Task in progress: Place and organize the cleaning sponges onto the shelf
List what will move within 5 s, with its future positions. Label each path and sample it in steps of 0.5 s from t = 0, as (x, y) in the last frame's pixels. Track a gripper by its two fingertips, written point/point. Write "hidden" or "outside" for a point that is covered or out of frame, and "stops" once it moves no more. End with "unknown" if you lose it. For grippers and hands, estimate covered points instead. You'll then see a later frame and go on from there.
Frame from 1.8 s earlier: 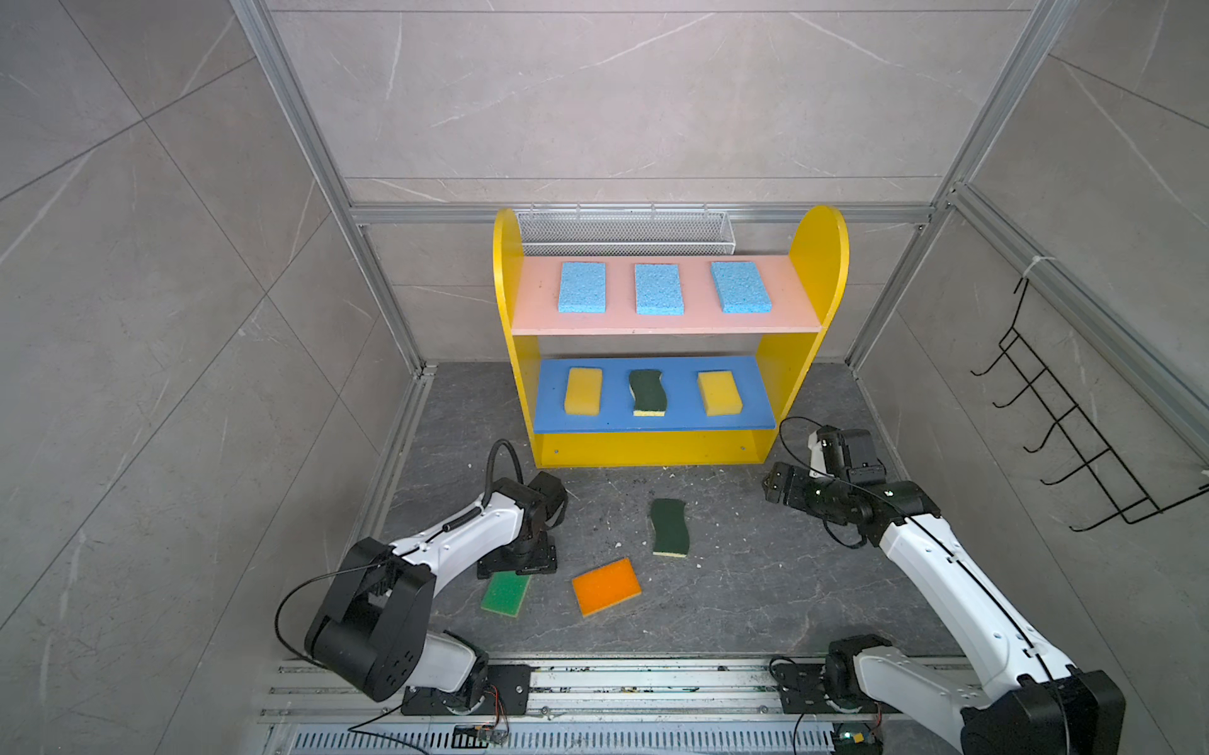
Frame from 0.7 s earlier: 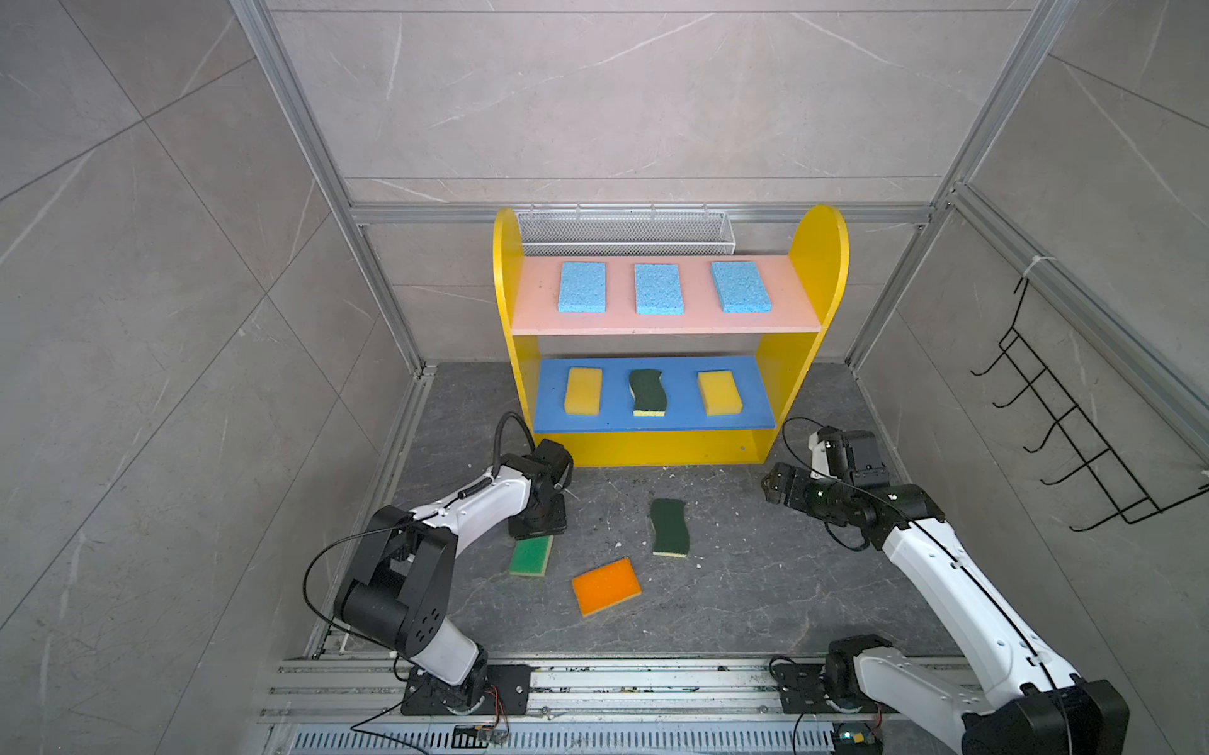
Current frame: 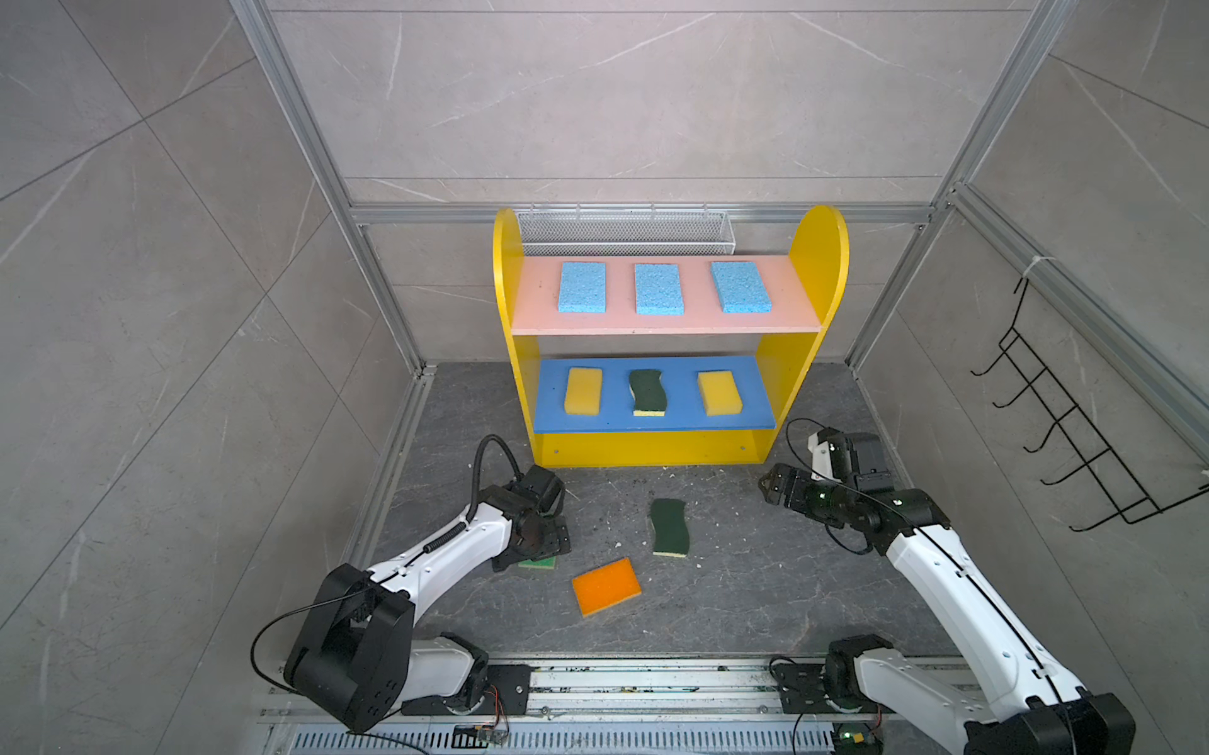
bright green sponge: (538, 549) hidden hidden hidden hidden (573, 484) (587, 459) hidden hidden hidden hidden
robot's left gripper: (513, 558)/(559, 545) (521, 565)/(566, 552) (530, 562)/(567, 554) (531, 554)/(570, 547) (540, 552)/(568, 546) (561, 507)/(588, 507) (566, 480)/(593, 481) (572, 459)/(598, 459) (567, 454)/(594, 453) (569, 446)/(598, 445) (569, 446)/(603, 446)

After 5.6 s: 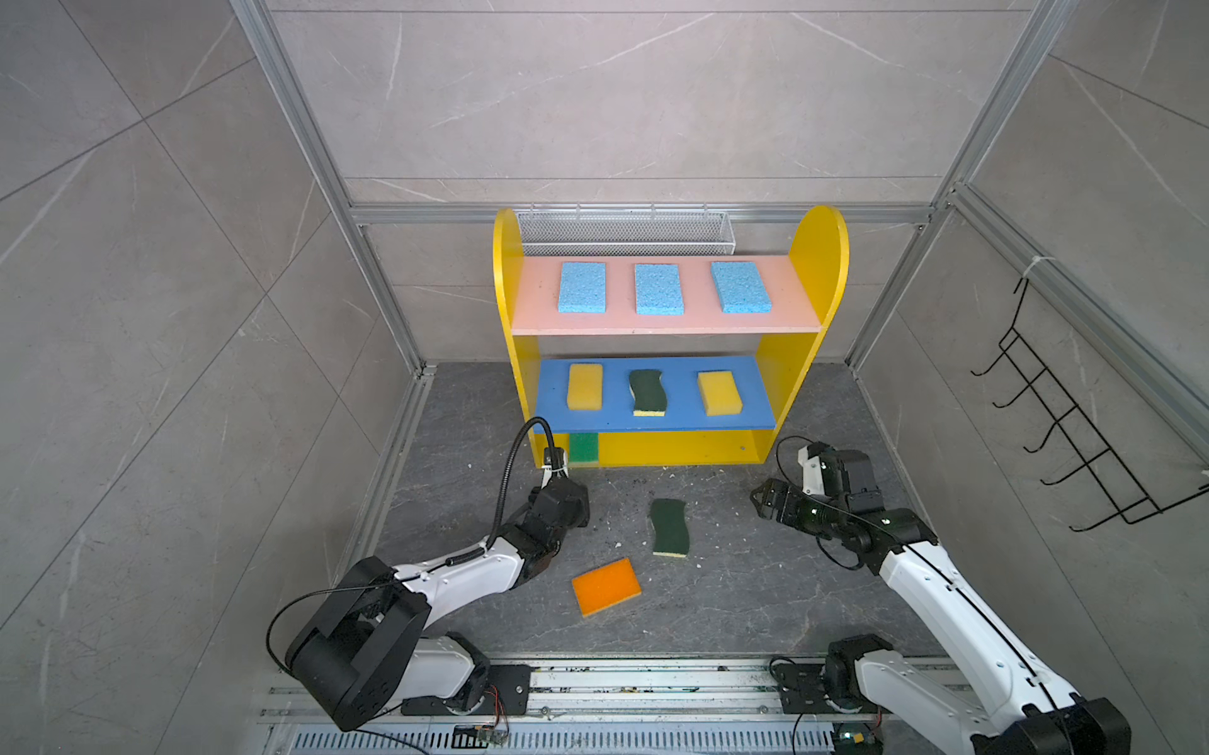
robot's left gripper: (556, 487)/(584, 487) (568, 505)/(575, 503) (576, 494)/(582, 492) (594, 489)/(601, 486) (587, 476)/(591, 474) (585, 474)/(588, 471) (580, 481)/(584, 479) (585, 474)/(588, 471) (585, 467)/(587, 464) stops
robot's right gripper: (752, 495)/(792, 510) (747, 497)/(788, 510) (743, 500)/(785, 511) (735, 507)/(777, 515) (731, 511)/(774, 517) (730, 513)/(773, 519) (727, 516)/(769, 522) stops

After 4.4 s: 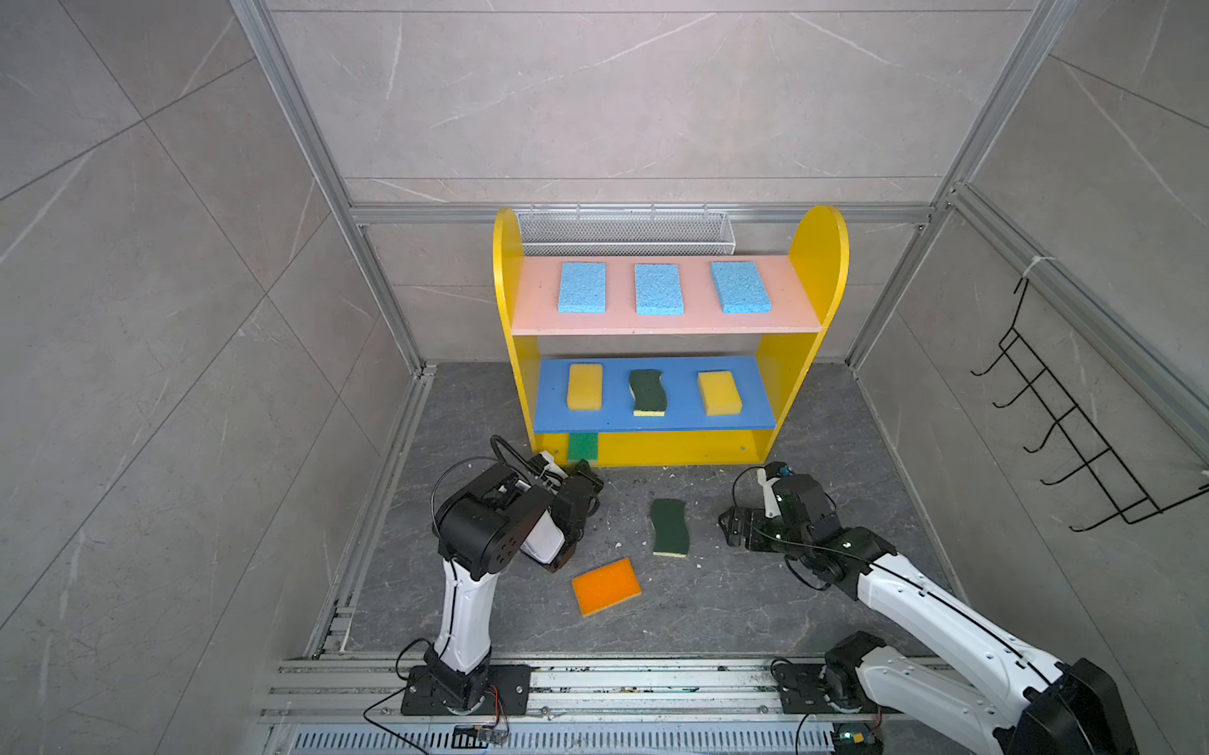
robot's left gripper: (583, 465)/(586, 462) (584, 460)/(587, 457) (584, 460)/(586, 456) (583, 459)/(585, 456) (585, 455)/(588, 452) (578, 465)/(581, 462) (553, 478)/(560, 473) (515, 495)/(533, 489) stops
robot's right gripper: (720, 520)/(763, 523) (719, 520)/(763, 523) (719, 520)/(763, 523) (719, 522)/(762, 525) (718, 522)/(762, 525) (718, 523)/(761, 526) (715, 528)/(758, 531) (695, 518)/(740, 520) (661, 533)/(710, 535) (654, 543)/(701, 543) (647, 543)/(691, 543)

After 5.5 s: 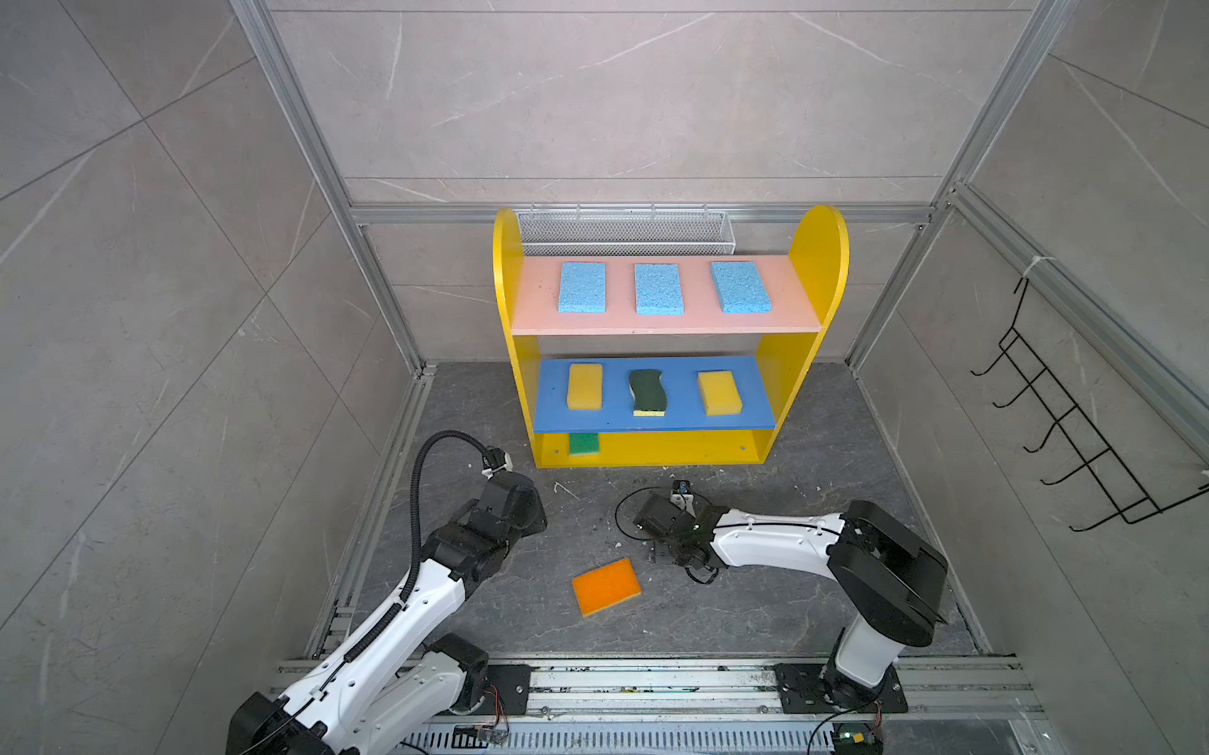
robot's right gripper: (658, 543)/(694, 544) (680, 544)/(710, 543) (709, 508)/(738, 511) (703, 470)/(730, 472) (705, 459)/(731, 462) (708, 456)/(734, 460) (707, 454)/(738, 460) (705, 449)/(741, 455) (709, 472)/(746, 477) (737, 502)/(754, 508) (728, 524)/(732, 527)

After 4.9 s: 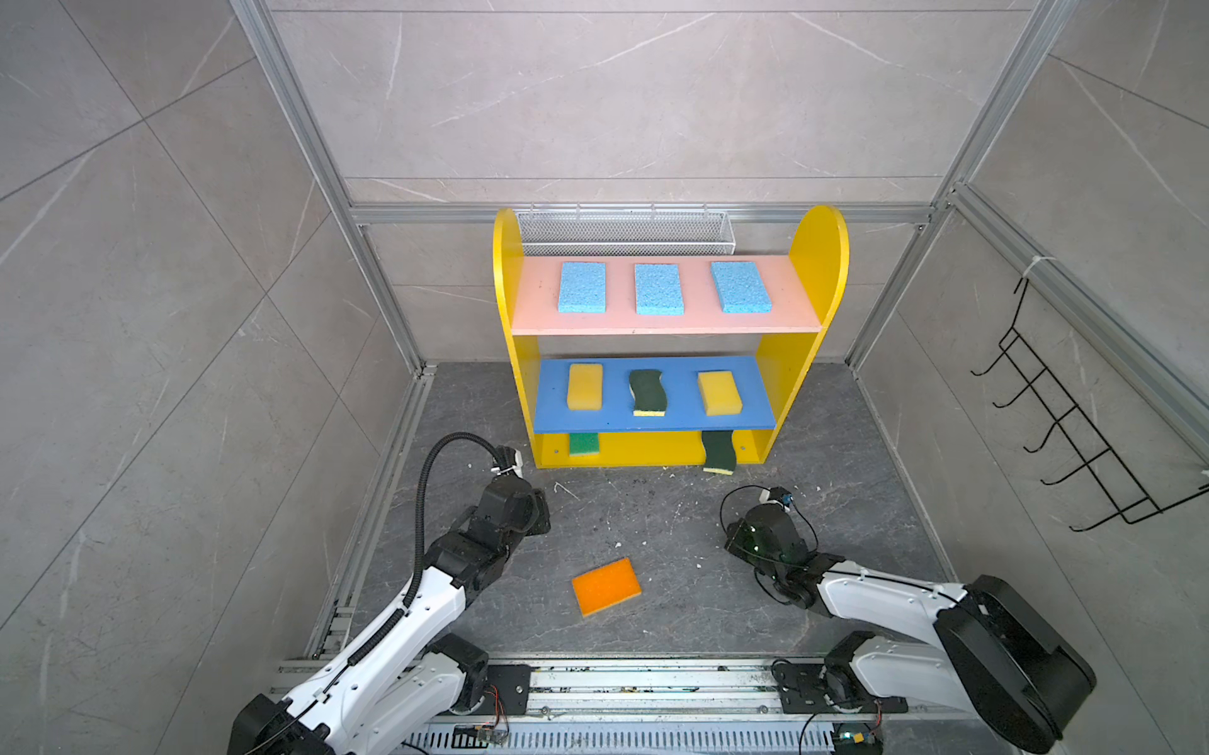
robot's left gripper: (523, 498)/(543, 495) (527, 499)/(547, 496) (533, 496)/(552, 494) (534, 497)/(553, 495) (535, 496)/(554, 493) (536, 498)/(554, 495) (535, 501)/(554, 498) (534, 502)/(553, 500) (534, 506)/(553, 503) (530, 508)/(549, 506) (528, 525)/(552, 524)
robot's right gripper: (728, 527)/(734, 531) (722, 505)/(723, 506) (726, 475)/(727, 476) (721, 466)/(722, 467) (720, 461)/(721, 461) (718, 459)/(718, 460) (714, 457)/(715, 458) (709, 457)/(710, 458) (707, 460)/(708, 461) (725, 491)/(729, 493) (761, 498)/(776, 508)

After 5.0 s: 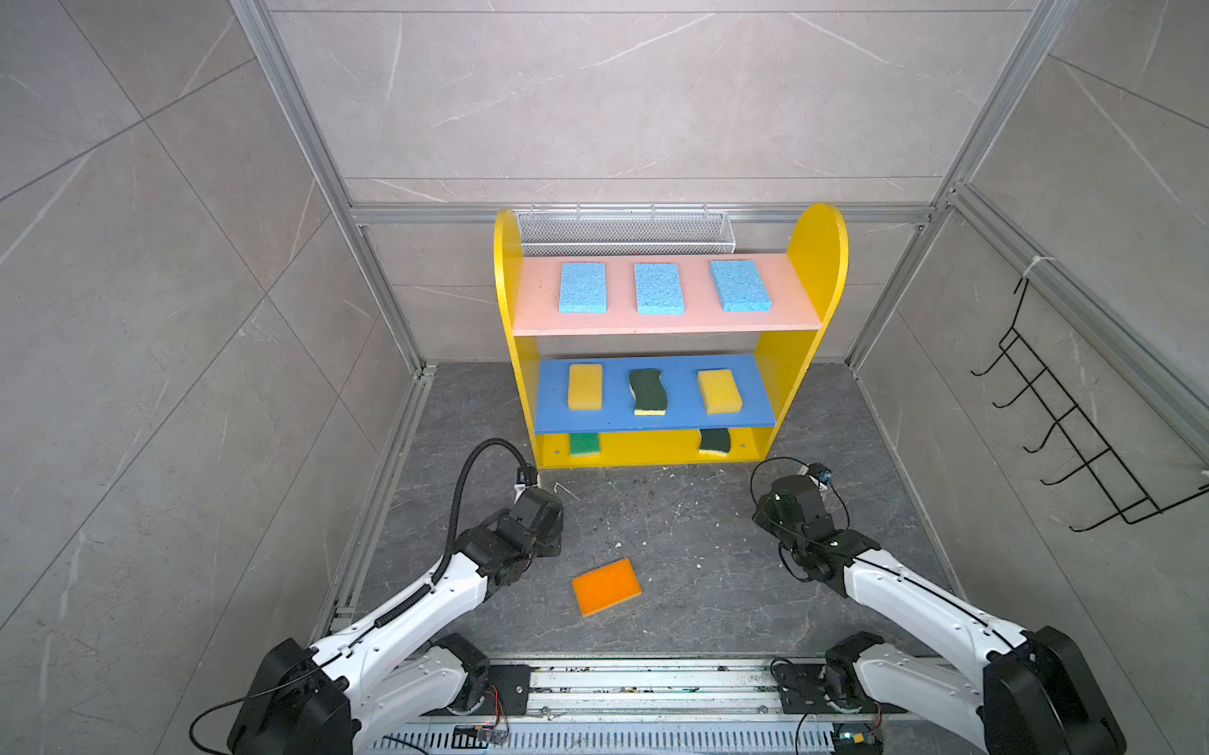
robot's right gripper: (761, 498)/(776, 508) (748, 495)/(760, 501) (717, 474)/(736, 481) (703, 464)/(708, 467) (693, 455)/(696, 457) (691, 461)/(693, 463) (693, 459)/(694, 460) (696, 453)/(697, 454) stops

